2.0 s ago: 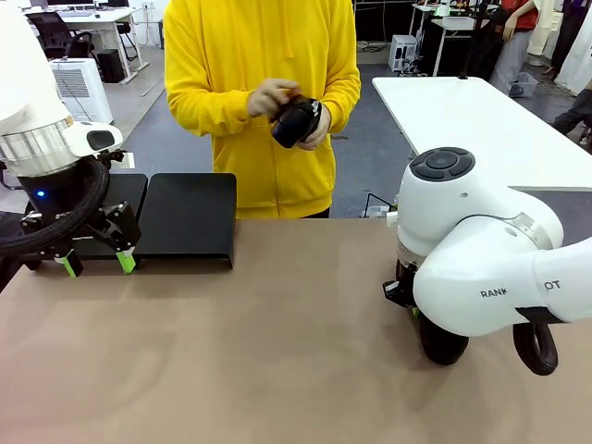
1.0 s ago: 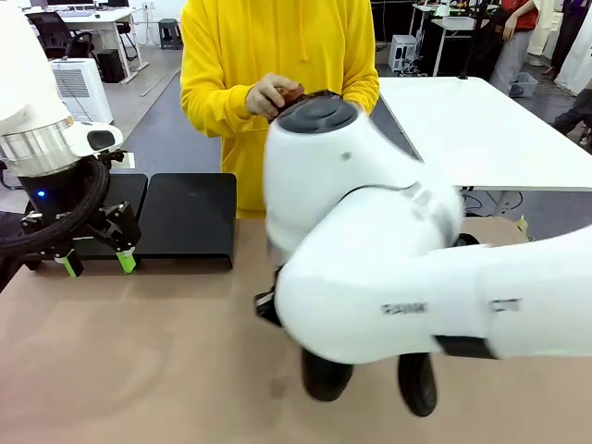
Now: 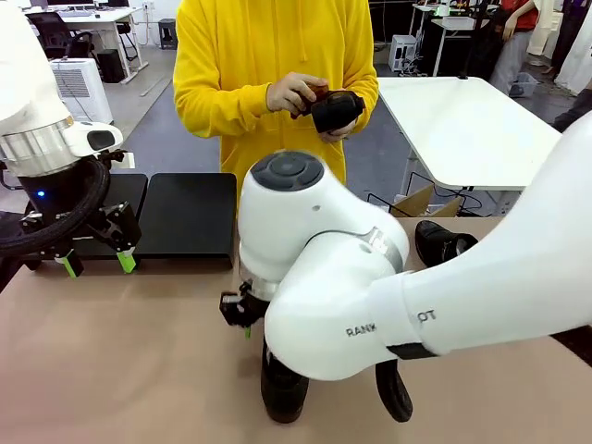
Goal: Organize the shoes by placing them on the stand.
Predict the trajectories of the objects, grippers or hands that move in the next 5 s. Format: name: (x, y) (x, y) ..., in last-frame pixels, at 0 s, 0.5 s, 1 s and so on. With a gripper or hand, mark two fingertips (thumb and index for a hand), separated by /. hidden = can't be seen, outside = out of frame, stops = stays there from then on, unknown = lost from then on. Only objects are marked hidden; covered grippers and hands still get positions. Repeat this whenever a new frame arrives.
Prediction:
black leather shoe: (287, 351) (287, 351) (287, 351) (287, 351) (287, 351) (287, 351) (287, 351) (285, 351) (283, 353) (278, 351) (232, 290)
black leather shoe: (332, 110) (324, 112) (325, 109) (326, 107) (329, 114) (331, 127) (332, 136) stops
brown wooden shoe brush: (310, 97) (306, 101) (305, 101) (303, 103) (302, 107) (306, 115) (313, 117) (319, 119) (316, 130) (311, 141) (306, 142)
hand on the left: (312, 87)/(327, 83) (305, 91)/(320, 88) (302, 92)/(316, 90) (299, 93)/(312, 95) (300, 99)/(314, 105) (309, 105)/(326, 111) (317, 106)/(335, 112) (321, 106)/(337, 112) (318, 117)/(333, 126) (313, 130)/(327, 144) (310, 130)/(320, 146)
hand on the right: (350, 93)/(329, 133) (351, 105)/(330, 135) (350, 106)/(337, 132) (349, 109)/(343, 131) (345, 113)/(345, 130) (339, 109)/(338, 124) (339, 109)/(338, 126) (342, 110)/(348, 130) (337, 112)/(347, 131) (332, 113)/(340, 131) (336, 110)/(344, 128)
robot's left gripper: (128, 269)/(81, 272) (128, 269)/(81, 272) (128, 269)/(81, 272) (130, 272)/(83, 275) (205, 346)/(151, 358) (253, 341)/(206, 345) (278, 361)/(236, 353) (273, 372)/(232, 365) (261, 373)/(245, 370) (257, 379)/(255, 379) (205, 293)/(203, 293)
robot's right gripper: (278, 336)/(249, 333) (303, 311)/(250, 302) (298, 319)/(245, 310) (314, 312)/(262, 300) (421, 292)/(372, 269) stops

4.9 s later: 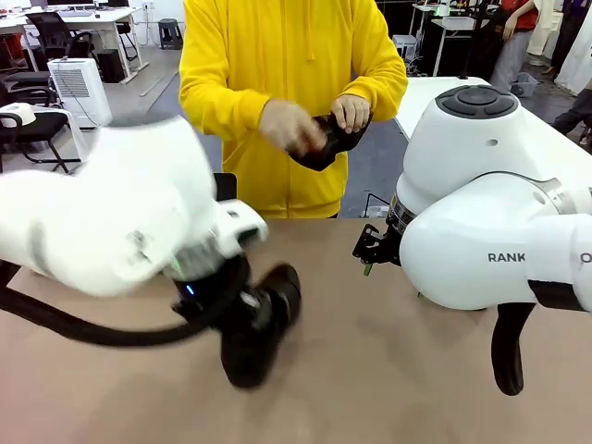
black leather shoe: (259, 326) (164, 205) (141, 185) (130, 186) (100, 179) (106, 188) (112, 198) (115, 203) stops
black leather shoe: (328, 139) (332, 126) (345, 106) (357, 99) (365, 100) (366, 104) (366, 108) (367, 111) (368, 113) (363, 116) (357, 119)
brown wooden shoe brush: (308, 142) (306, 130) (315, 103) (321, 92) (322, 90) (321, 92) (320, 94) (322, 97) (328, 100) (335, 98) (339, 95)
hand on the left: (310, 130)/(324, 144) (310, 116)/(314, 132) (314, 90)/(323, 93) (320, 80)/(334, 76) (324, 77)/(339, 73) (324, 79)/(339, 75) (324, 80)/(339, 77) (326, 83)/(342, 80) (332, 88)/(348, 84) (339, 85)/(356, 80) (344, 80)/(361, 74)
hand on the right: (335, 110)/(343, 129) (346, 105)/(348, 130) (367, 101)/(356, 133) (368, 104)/(364, 132) (341, 104)/(377, 139) (345, 105)/(374, 139) (349, 106)/(370, 139) (358, 105)/(374, 135) (374, 101)/(390, 127) (380, 98)/(395, 121) (375, 100)/(388, 121)
robot's left gripper: (227, 329)/(225, 328) (131, 208)/(130, 209) (125, 210)/(123, 210) (110, 210)/(109, 210) (79, 203)/(77, 203) (93, 215)/(91, 215) (96, 214)/(85, 213) (99, 198)/(64, 195) (94, 185)/(51, 183) (99, 191)/(58, 189) (132, 198)/(92, 196)

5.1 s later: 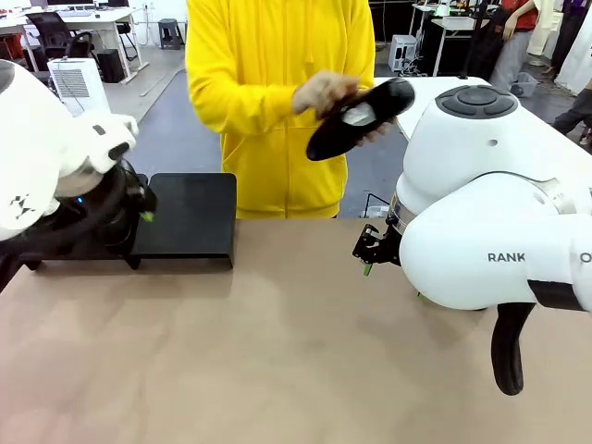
black leather shoe: (361, 118) (361, 114) (360, 111) (364, 109) (370, 103) (371, 96) (362, 88) (354, 85) (359, 86) (359, 87) (352, 89)
brown wooden shoe brush: (337, 101) (335, 96) (335, 93) (334, 93) (330, 93) (322, 93) (319, 91) (330, 81) (333, 83) (328, 84) (325, 87)
hand on the left: (341, 87)/(358, 81) (338, 82)/(355, 76) (337, 79)/(353, 73) (337, 79)/(354, 72) (333, 79)/(349, 73) (324, 80)/(340, 76) (319, 79)/(334, 76) (329, 70)/(345, 64) (332, 70)/(346, 77) (328, 71)/(342, 77) (326, 72)/(339, 80)
hand on the right: (378, 101)/(391, 123) (378, 99)/(392, 124) (376, 99)/(391, 126) (380, 99)/(395, 127) (381, 100)/(400, 126) (373, 102)/(398, 120) (354, 100)/(383, 115) (333, 99)/(362, 114) (337, 103)/(365, 116) (337, 105)/(365, 117) (332, 109)/(360, 119)
robot's left gripper: (147, 214)/(107, 212) (123, 255)/(84, 254) (126, 250)/(87, 249) stops
robot's right gripper: (418, 294)/(369, 271) (418, 294)/(369, 271) (418, 294)/(369, 271) (443, 271)/(395, 261) (444, 253)/(400, 252) (449, 254)/(404, 253) (484, 245)/(439, 247) (498, 246)/(455, 251) (505, 245)/(463, 248) (513, 251)/(472, 252) (513, 245)/(474, 242)

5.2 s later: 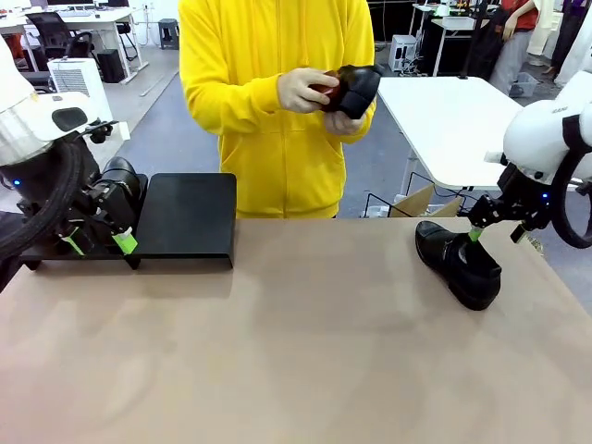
black leather shoe: (458, 265) (458, 265) (458, 265) (458, 265) (460, 261) (467, 249) (464, 251) (433, 268) (401, 284) (322, 336) (294, 349)
black leather shoe: (349, 91) (343, 111) (338, 128) (336, 136) (341, 135) (346, 127) (343, 132) (353, 141) (363, 149) hidden (495, 249)
brown wooden shoe brush: (324, 89) (317, 92) (313, 106) (315, 112) (302, 120) (280, 120) (249, 129) (253, 135) (256, 140) (275, 146) (280, 149)
hand on the left: (326, 73)/(339, 82) (317, 78)/(331, 84) (315, 94)/(330, 91) (318, 99)/(334, 96) (305, 108)/(316, 109) (285, 108)/(287, 118) (254, 117)/(252, 134) (256, 123)/(257, 141) (259, 128)/(262, 148) (279, 134)/(279, 154) (285, 138)/(281, 160)
hand on the right: (329, 111)/(358, 120) (329, 123)/(359, 141) (353, 105)/(367, 140) (345, 108)/(371, 134) (339, 110)/(371, 140) (350, 104)/(360, 151) (354, 111)/(346, 156) (358, 117)/(362, 152) (363, 124)/(378, 147) outside (485, 225)/(512, 240)
robot's right gripper: (514, 242)/(474, 238) (507, 250)/(470, 249) (503, 257)/(468, 262) (490, 258)/(469, 262) (478, 263)/(474, 264) (490, 249)/(487, 249) (493, 250)/(491, 250) (484, 254)/(481, 254) (436, 277)/(433, 277) (347, 335)/(345, 335) (315, 351)/(313, 351)

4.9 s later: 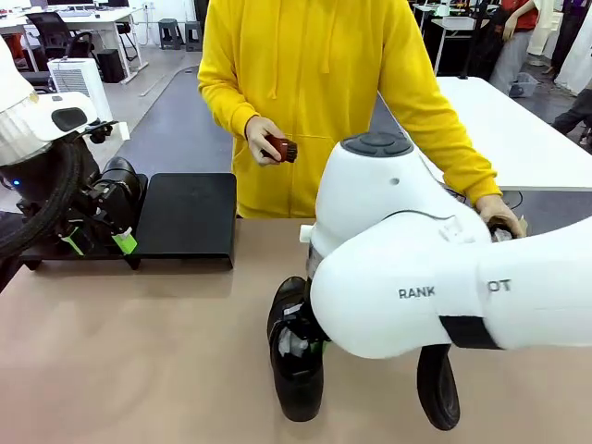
black leather shoe: (493, 247) (502, 257) (509, 264) stops
brown wooden shoe brush: (279, 149) (284, 152) (285, 153) (281, 153) (270, 150) (256, 146) (265, 144) (275, 142) stops
hand on the left: (284, 138)/(280, 159) (289, 141)/(284, 163) (290, 142)/(285, 164) (286, 142)/(282, 163) (274, 139)/(273, 160) (258, 135)/(261, 154) (268, 133)/(271, 153) (278, 131)/(280, 152) stops
hand on the right: (485, 225)/(512, 240) (489, 226)/(512, 240) (491, 227)/(512, 241) outside outside (335, 203)/(342, 208) (337, 208)/(346, 213) (340, 212)/(350, 218) (343, 213)/(353, 219) stops
robot's left gripper: (129, 250)/(90, 249) (129, 250)/(90, 249) (129, 250)/(90, 249) (129, 250)/(89, 249) (129, 250)/(89, 249) (132, 253)/(92, 252) (216, 314)/(170, 311) (288, 326)/(234, 327) (292, 326)/(238, 328) (341, 360)/(288, 363) (347, 352)/(300, 357)
robot's right gripper: (318, 348)/(316, 348) (313, 358)/(305, 357) (333, 337)/(300, 331) (359, 331)/(306, 320) (356, 333)/(303, 322) (373, 320)/(321, 305) (456, 287)/(409, 260) (446, 286)/(399, 260) stops

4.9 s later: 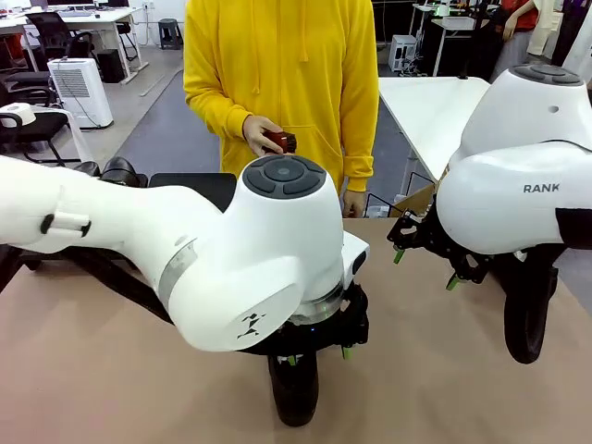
black leather shoe: (291, 355) (291, 355) (291, 355) (285, 344) (279, 333) (220, 252) (181, 202) (165, 194) (158, 198) (157, 205) (156, 205)
robot's left gripper: (346, 354)/(297, 359) (352, 354)/(306, 359) (338, 363)/(310, 364) (320, 367)/(317, 367) (311, 354)/(308, 354) (226, 247)/(223, 247) (196, 201)/(194, 201) (175, 198)/(173, 198) (168, 208)/(167, 208) stops

